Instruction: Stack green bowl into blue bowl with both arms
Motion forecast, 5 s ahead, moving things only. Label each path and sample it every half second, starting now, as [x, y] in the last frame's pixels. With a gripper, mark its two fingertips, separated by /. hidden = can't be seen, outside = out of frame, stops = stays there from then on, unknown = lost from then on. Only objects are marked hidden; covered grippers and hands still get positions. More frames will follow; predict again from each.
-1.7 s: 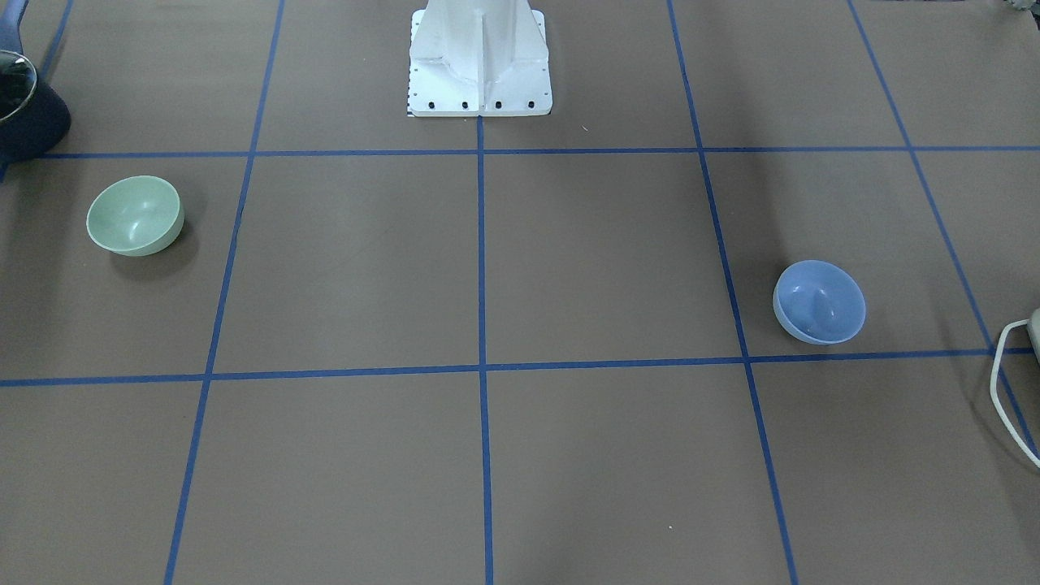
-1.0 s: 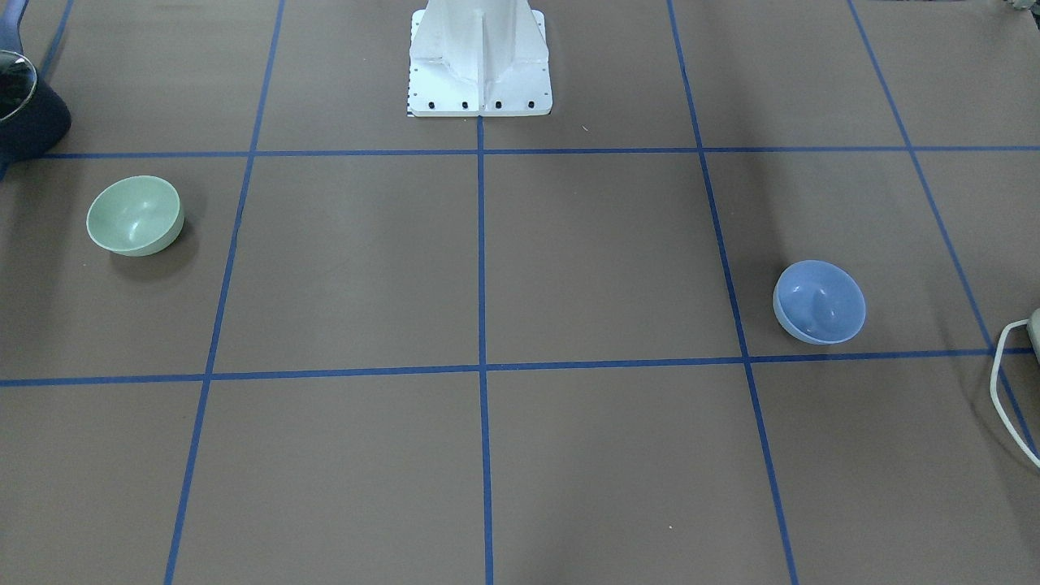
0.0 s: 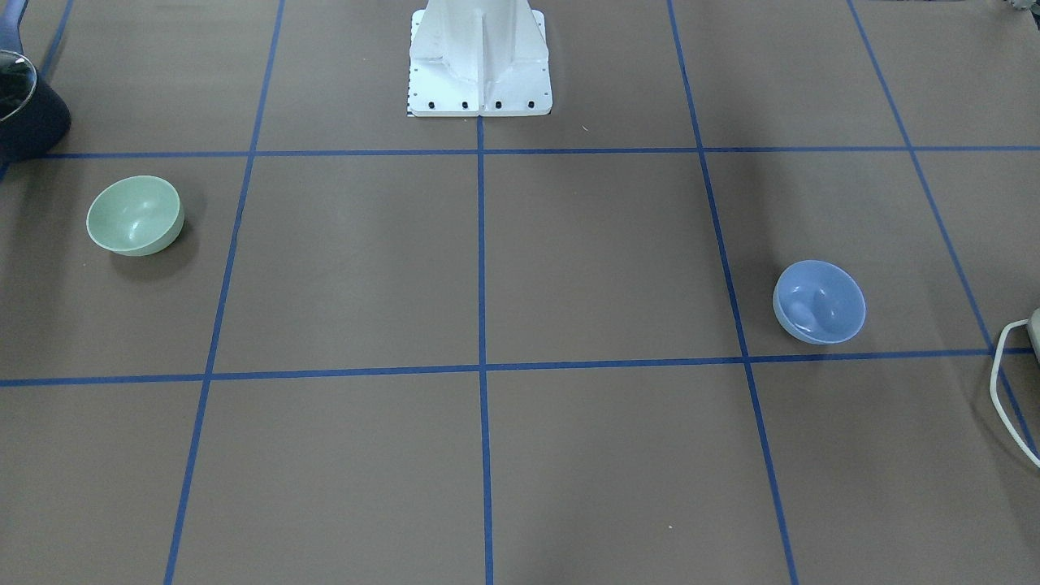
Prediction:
blue bowl: [819, 302] [819, 302] [819, 302] [819, 302] [819, 302] [819, 302] [819, 302] [819, 302] [819, 302] [819, 302] [777, 302]
robot's left gripper: outside outside outside outside outside outside outside [1030, 291]/[966, 276] [936, 328]/[878, 314] [892, 325]/[841, 312] [856, 320]/[852, 318]

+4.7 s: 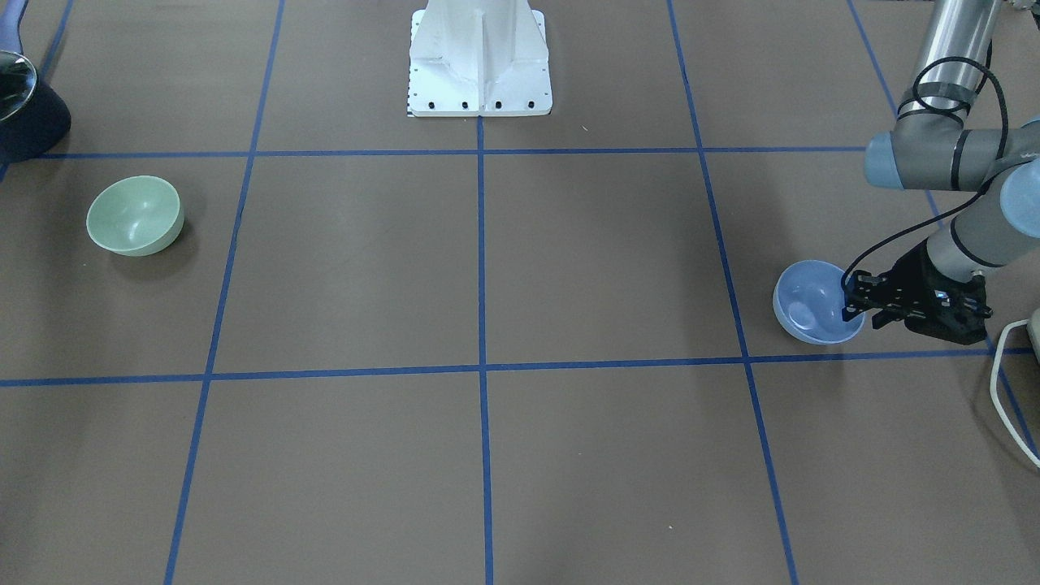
blue bowl: [819, 302] [753, 302] [688, 301] [608, 289] [511, 262] [484, 253] stops
robot's left gripper: [876, 324]/[843, 315] [849, 316]/[847, 315] [788, 310]/[786, 310] [628, 286]/[626, 286] [539, 254]/[537, 254] [525, 245]/[522, 245] [539, 245]/[511, 245] [625, 258]/[566, 254] [846, 270]/[780, 259] outside/[1015, 232] outside
robot's right gripper: outside outside outside outside outside outside outside outside [7, 257]/outside [61, 235]/outside [101, 229]/[36, 247]

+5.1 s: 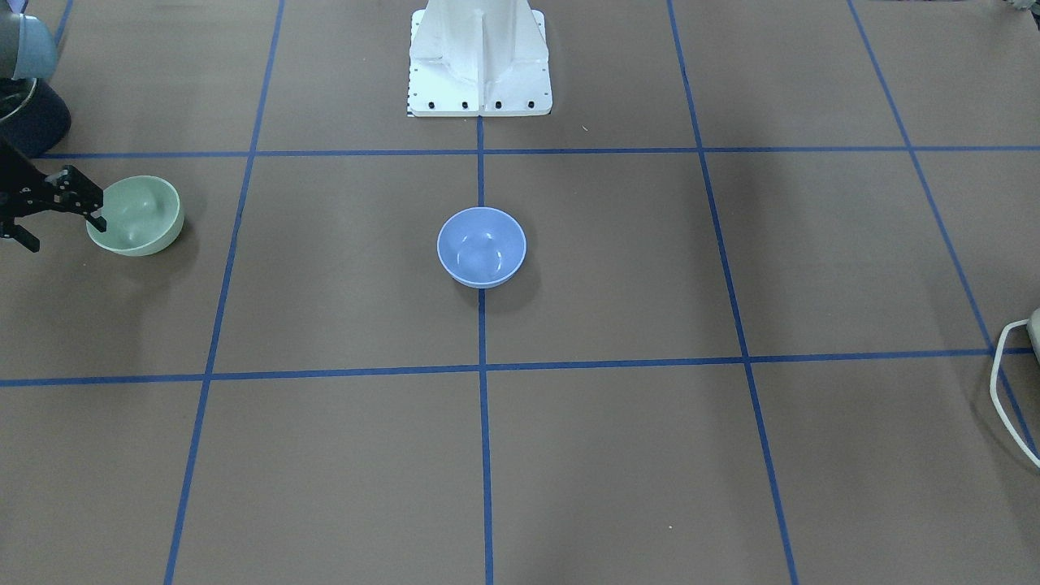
green bowl: [135, 216] [138, 218] [142, 219] [181, 233] [234, 251] [323, 244] [425, 230] [480, 226] [483, 234] stops
robot's right gripper: [103, 229]/[40, 247] [115, 230]/[64, 246] [109, 236]/[93, 241] [113, 236]/[111, 237] [177, 268]/[175, 269] [316, 257]/[314, 257] [426, 229]/[424, 229] [437, 235]/[435, 235] [443, 244]/[440, 244] stops

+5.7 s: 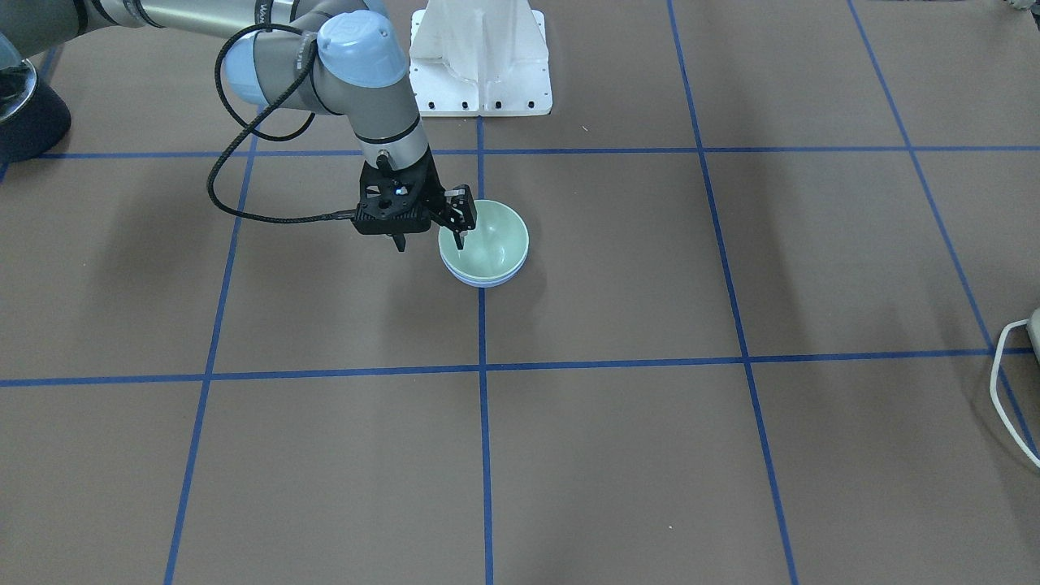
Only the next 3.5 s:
robot's right gripper: [457, 251]/[407, 252] [349, 307]/[281, 312] [124, 376]/[41, 386] outside outside outside stops

